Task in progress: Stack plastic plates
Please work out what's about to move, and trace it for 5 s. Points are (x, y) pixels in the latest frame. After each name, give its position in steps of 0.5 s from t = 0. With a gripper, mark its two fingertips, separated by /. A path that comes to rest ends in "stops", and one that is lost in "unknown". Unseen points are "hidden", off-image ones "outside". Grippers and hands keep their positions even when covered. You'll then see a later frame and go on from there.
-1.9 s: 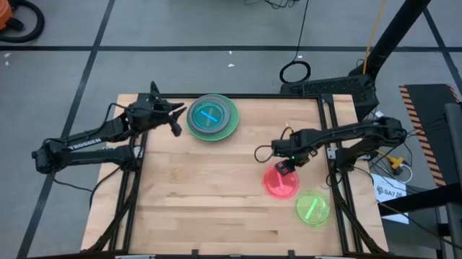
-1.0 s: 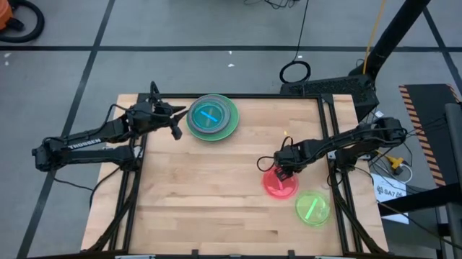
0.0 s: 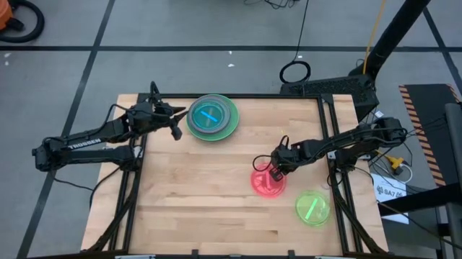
translucent pink plate: (268, 181) (256, 162) (244, 144) (234, 128) (225, 112) (217, 97) (216, 107) (214, 111) (213, 113) stops
robot's left gripper: (186, 108)/(188, 111) (190, 114)/(191, 118) (203, 128)/(203, 132) (211, 134)/(212, 138) (196, 110)/(198, 113) (180, 95)/(183, 99) stops
robot's right gripper: (279, 169)/(279, 169) (270, 157)/(270, 157) (257, 135)/(257, 135) (253, 123)/(253, 123) (246, 100)/(246, 100) (232, 89)/(232, 89) (225, 98)/(225, 98) (229, 102)/(229, 102) (228, 102)/(230, 102) (225, 102)/(229, 100) (228, 104)/(229, 102)

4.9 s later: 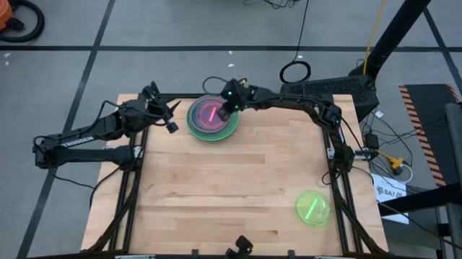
translucent lime green plate: (313, 208) (313, 208) (313, 208) (313, 208) (313, 208) (313, 208) (313, 208) (313, 208) (313, 208) (307, 204) (297, 198)
robot's left gripper: (178, 97)/(181, 101) (178, 99)/(180, 102) (178, 99)/(180, 102) (184, 106)/(186, 110) (187, 119)/(189, 123) (191, 136)/(192, 140) (190, 149)/(190, 153) (189, 155)/(189, 159) stops
robot's right gripper: (223, 106)/(225, 104) (226, 107)/(226, 106) (224, 109)/(224, 109) (228, 124)/(229, 124) (249, 150)/(249, 150) (265, 193)/(265, 193) (298, 211)/(298, 211) (295, 212)/(301, 207) (293, 208)/(298, 205) (293, 206)/(294, 205) (287, 206)/(287, 206)

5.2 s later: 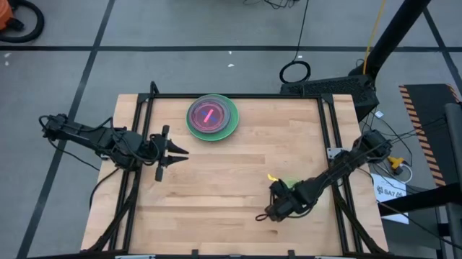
translucent lime green plate: (293, 195) (271, 169) (249, 144) (230, 122) (221, 114) (212, 109) (209, 113) stops
robot's left gripper: (189, 154)/(189, 158) (189, 153)/(189, 157) (189, 150)/(189, 155) (188, 140)/(188, 144) (176, 116)/(178, 120) (174, 115)/(176, 119) (174, 116)/(176, 120) (174, 117)/(176, 120) (179, 131)/(180, 135) (167, 134)/(168, 139) (164, 131)/(164, 135)
robot's right gripper: (278, 203)/(278, 203) (262, 187)/(262, 187) (251, 160)/(251, 160) (244, 137)/(244, 137) (235, 125)/(235, 125) (221, 120)/(221, 120) (221, 122)/(221, 122) (218, 123)/(217, 120) (219, 133)/(218, 130) (239, 138)/(239, 138) (266, 136)/(266, 136)

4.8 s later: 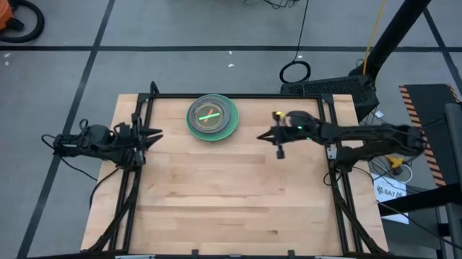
robot's left gripper: (164, 132)/(164, 136) (164, 132)/(164, 136) (173, 139)/(174, 143) (179, 148)/(178, 152) stops
robot's right gripper: (256, 137)/(256, 137) (279, 138)/(279, 138) (287, 140)/(287, 140) (287, 146)/(287, 146) stops

